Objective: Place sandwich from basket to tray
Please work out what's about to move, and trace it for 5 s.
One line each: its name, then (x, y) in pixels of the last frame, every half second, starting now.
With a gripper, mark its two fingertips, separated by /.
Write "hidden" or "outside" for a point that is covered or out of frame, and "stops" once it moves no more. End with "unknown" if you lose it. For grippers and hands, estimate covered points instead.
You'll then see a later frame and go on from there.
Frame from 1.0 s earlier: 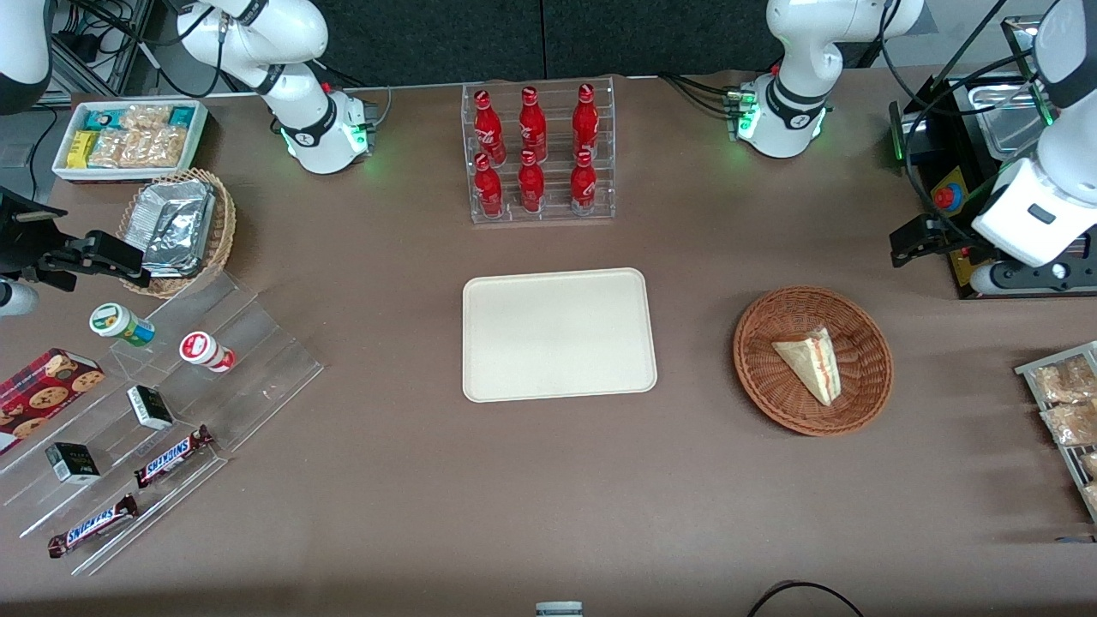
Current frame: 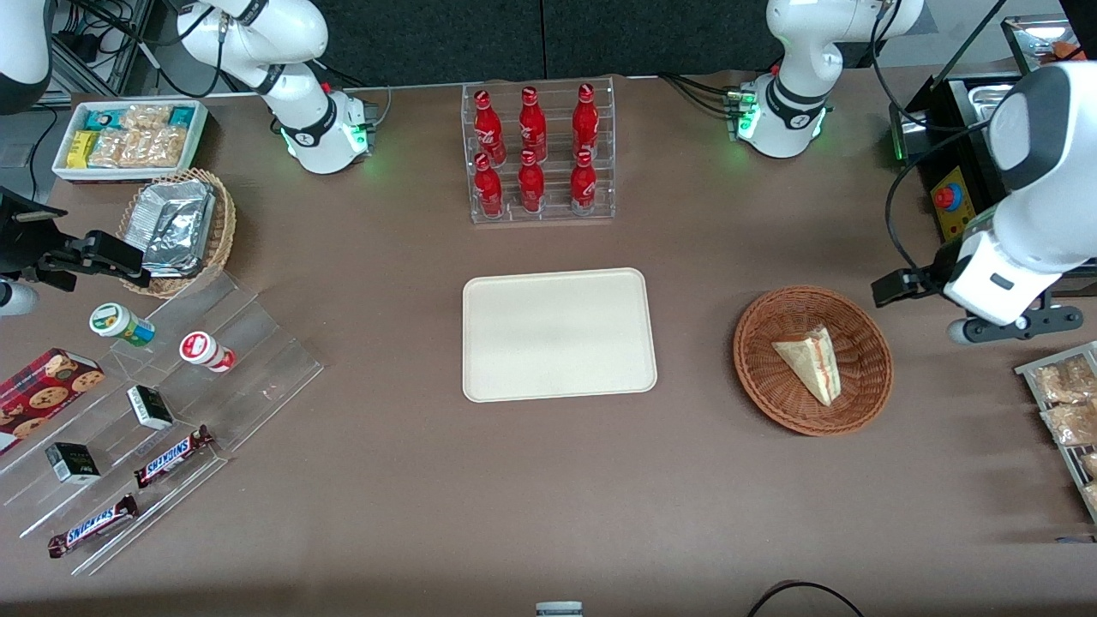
gripper: (879, 302)/(940, 292) (855, 331)/(906, 313) (836, 349)/(879, 325) (830, 354)/(868, 328) (823, 355)/(860, 329) (819, 358)/(855, 331) (804, 360)/(840, 334) (804, 361)/(839, 335) (801, 362)/(837, 336) (803, 364)/(826, 348) (811, 357)/(821, 350)

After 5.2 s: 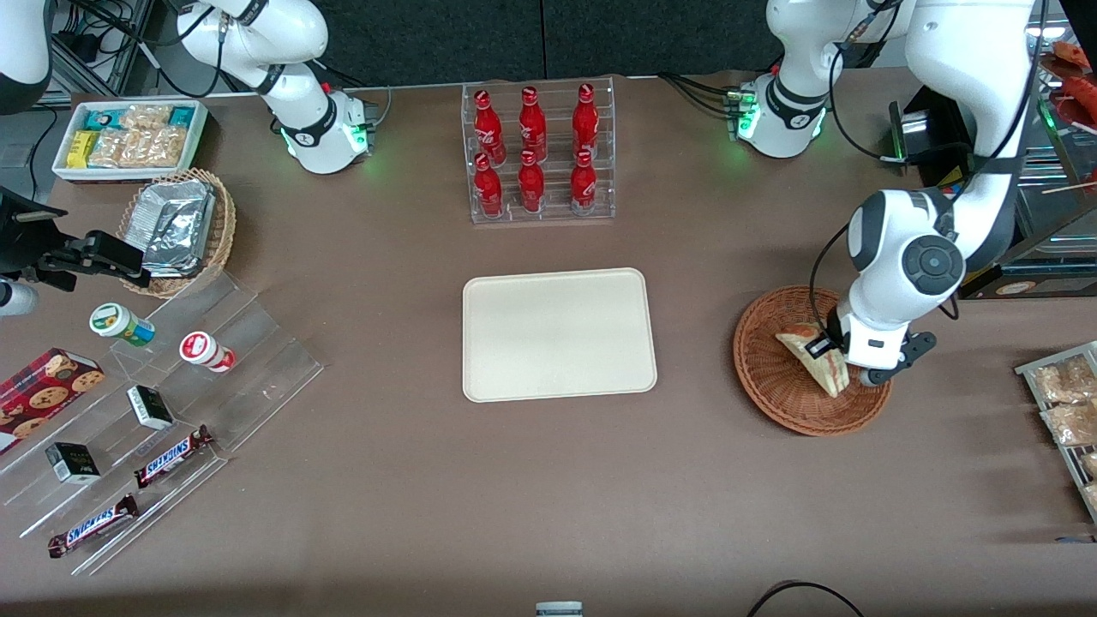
triangular sandwich: (819, 357) (821, 346) (781, 332) (722, 324) (641, 327) (560, 331) (549, 326) (558, 327) stops
gripper: (818, 349)/(824, 344) (823, 336)/(830, 331) (802, 319)/(810, 315) (712, 295)/(720, 292) (623, 302)/(632, 301) (565, 306)/(572, 306) (550, 304)/(557, 304) (557, 312)/(564, 311) (544, 314)/(573, 312) (552, 296)/(604, 288) (647, 276)/(706, 258)

